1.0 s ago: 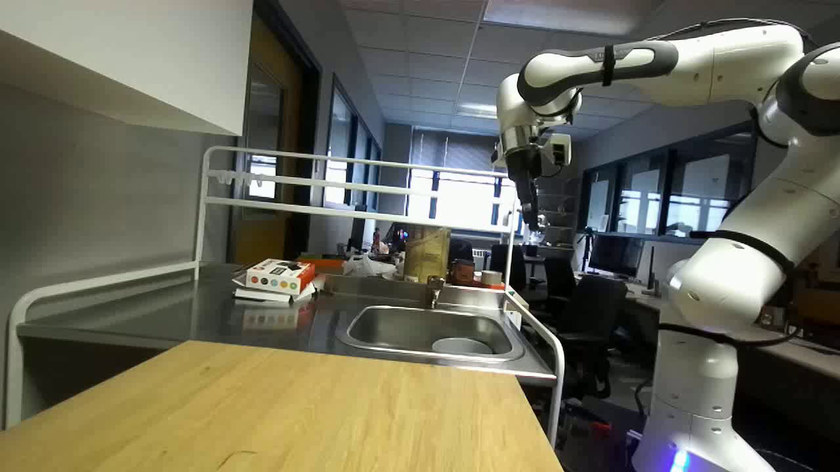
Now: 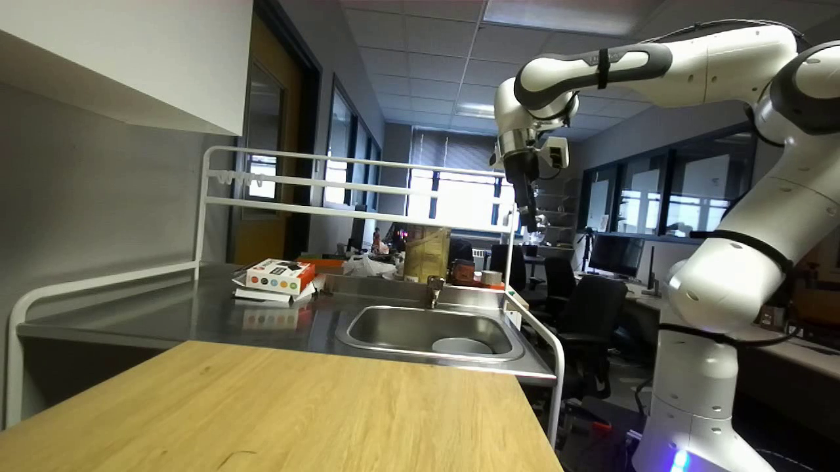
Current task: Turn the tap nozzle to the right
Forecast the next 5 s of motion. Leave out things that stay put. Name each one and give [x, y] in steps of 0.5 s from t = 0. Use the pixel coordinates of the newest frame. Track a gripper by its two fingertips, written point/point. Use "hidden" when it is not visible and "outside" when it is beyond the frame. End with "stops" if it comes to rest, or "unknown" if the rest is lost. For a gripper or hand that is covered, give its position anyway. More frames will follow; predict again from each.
gripper: [532, 231]/[526, 225] [507, 244]/[490, 240] [475, 256]/[447, 251] [459, 265]/[429, 262] [451, 273]/[420, 271] [455, 282]/[425, 281] [455, 292]/[430, 292] [448, 296]/[440, 297] [446, 296]/[443, 296] [449, 296]/[447, 297] [460, 297]/[457, 297]

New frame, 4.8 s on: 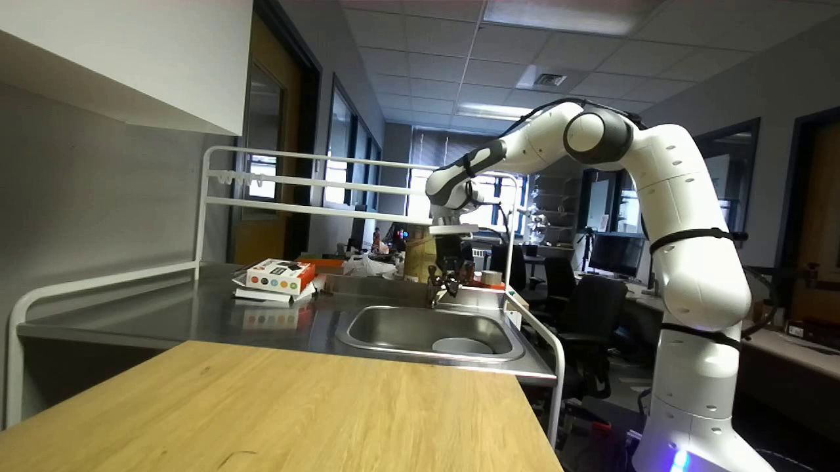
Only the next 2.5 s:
gripper: [455, 297]/[452, 297] [466, 298]/[463, 298] [470, 298]/[467, 299] [473, 298]/[470, 299] stops

